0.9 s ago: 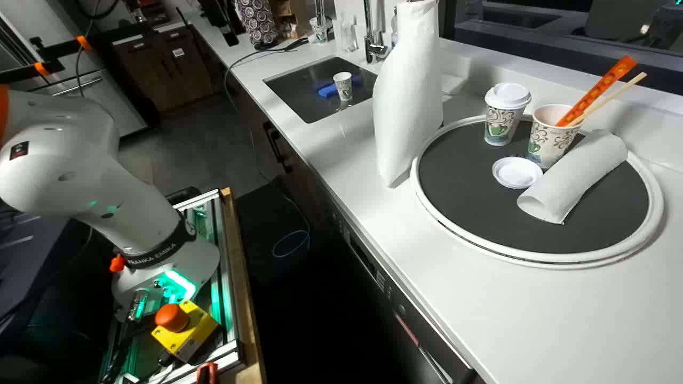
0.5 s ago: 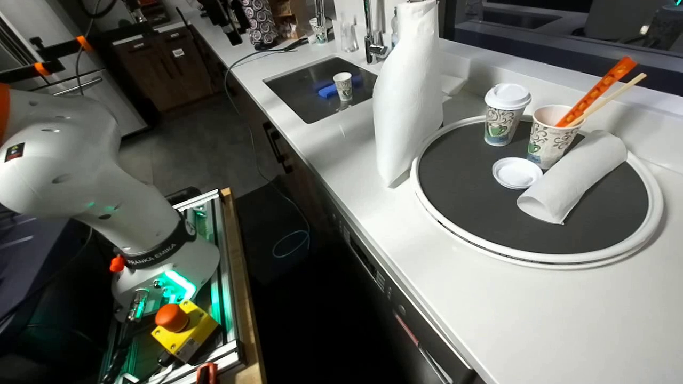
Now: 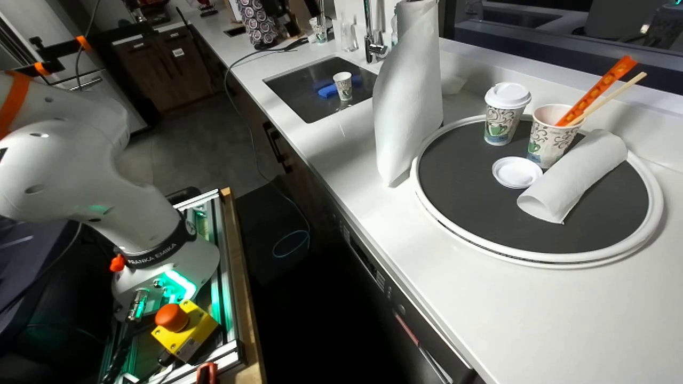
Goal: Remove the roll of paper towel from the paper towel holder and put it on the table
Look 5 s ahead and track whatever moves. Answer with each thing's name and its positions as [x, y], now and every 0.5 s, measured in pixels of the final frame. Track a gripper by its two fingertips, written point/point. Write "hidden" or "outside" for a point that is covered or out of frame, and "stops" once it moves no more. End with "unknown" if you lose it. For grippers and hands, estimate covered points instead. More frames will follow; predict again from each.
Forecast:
black robot gripper: [277, 15]/[299, 0] [304, 25]/[330, 6] [333, 33]/[357, 12] [378, 15]/[400, 0] [390, 7]/[413, 0] [398, 15]/[420, 0] [400, 31]/[422, 8] [410, 32]/[427, 9] [415, 24]/[426, 7] [417, 19]/[424, 7] [417, 18]/[423, 7]

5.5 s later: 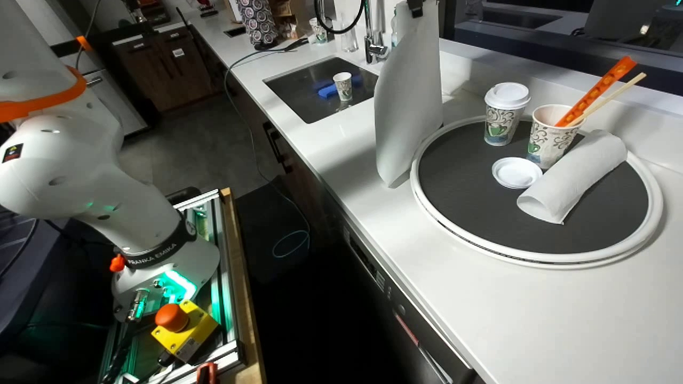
white paper towel roll: [410, 85] [408, 76] [411, 48] [409, 16] [393, 19] [371, 38] [349, 57] [353, 68] [353, 84] [360, 88] [361, 91]
black robot gripper: [417, 16]/[422, 7] outside outside outside outside outside outside [345, 5]/[350, 0] [339, 23]/[345, 15] [349, 39]/[354, 30] [349, 48]/[356, 29]

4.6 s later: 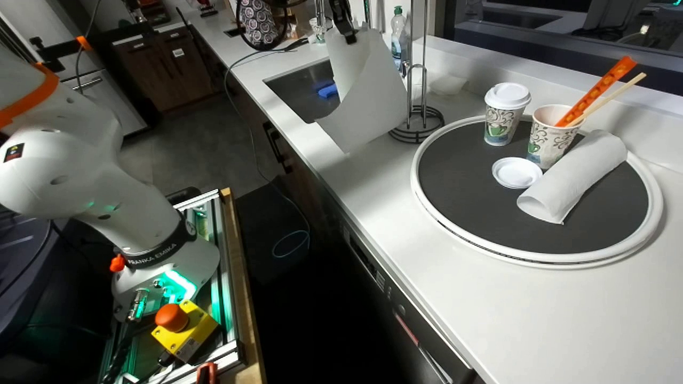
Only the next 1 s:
black robot gripper: [351, 43]/[355, 33] [348, 47]/[356, 27] [339, 22]/[356, 1]

